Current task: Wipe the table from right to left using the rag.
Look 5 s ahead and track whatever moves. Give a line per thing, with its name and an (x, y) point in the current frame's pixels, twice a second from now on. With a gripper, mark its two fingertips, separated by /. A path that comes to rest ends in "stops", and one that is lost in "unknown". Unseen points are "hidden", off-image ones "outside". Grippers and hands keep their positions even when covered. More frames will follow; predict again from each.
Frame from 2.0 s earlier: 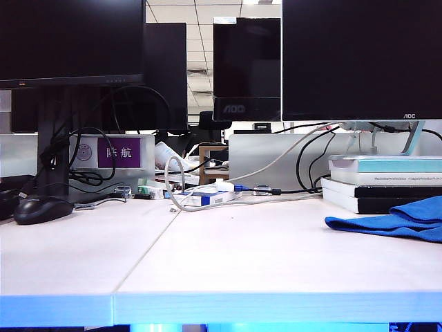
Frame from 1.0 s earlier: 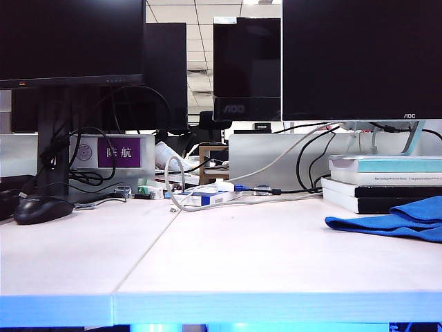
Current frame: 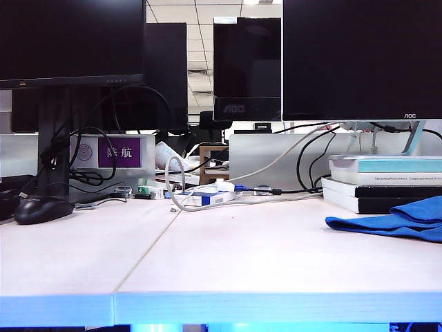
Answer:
blue rag: (430, 221) (430, 221) (430, 221) (430, 221) (430, 221) (430, 221) (430, 221) (435, 220) (440, 219) (427, 224) (385, 229)
robot's right gripper: outside outside outside outside outside outside (438, 196)/outside outside outside (441, 247)/outside (396, 248)/(398, 248)

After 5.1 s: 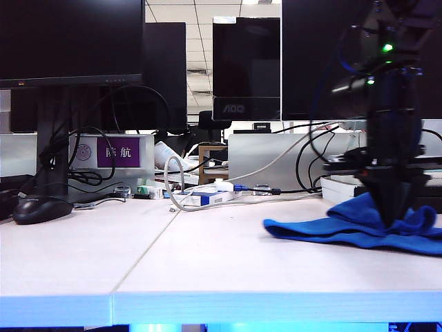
blue rag: (381, 230) (337, 233) (298, 234) (245, 236) (168, 239) (120, 240) (71, 241) (39, 242) (17, 242) (5, 241) (5, 241)
robot's right gripper: (386, 248)/(388, 248) (334, 249)/(336, 250) (302, 256)/(304, 256) (244, 254)/(246, 254) (173, 255)/(175, 256) (127, 255)/(130, 256) (75, 256)/(78, 256) (40, 257)/(43, 257) (3, 255)/(6, 256) outside outside

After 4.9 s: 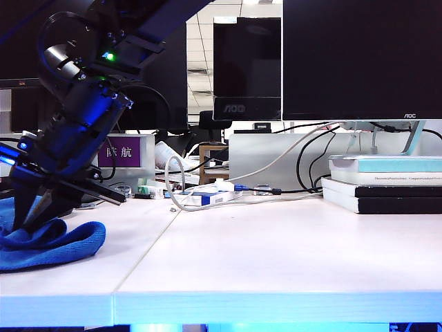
blue rag: (4, 241) (10, 242) (19, 244) (26, 244) (27, 244) (28, 244) (26, 244) (22, 243) (19, 243) stops
robot's right gripper: outside (1, 257)/(4, 258) (11, 261)/(15, 261) (24, 262)/(27, 262) (24, 262)/(27, 262) (20, 261)/(23, 261) (16, 262)/(20, 262) (8, 261)/(11, 261) (0, 262)/(4, 262) outside/(1, 262) outside/(2, 262)

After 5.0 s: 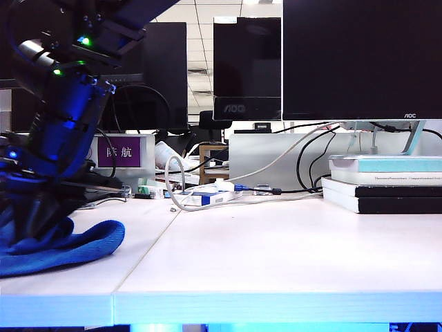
robot's left gripper: outside outside outside (3, 156)/(3, 156) (8, 11)/(8, 10) outside outside outside outside outside outside
robot's right gripper: outside/(2, 262) outside/(24, 205) (64, 99)/(65, 99) (78, 70)/(79, 71) outside outside outside outside stops

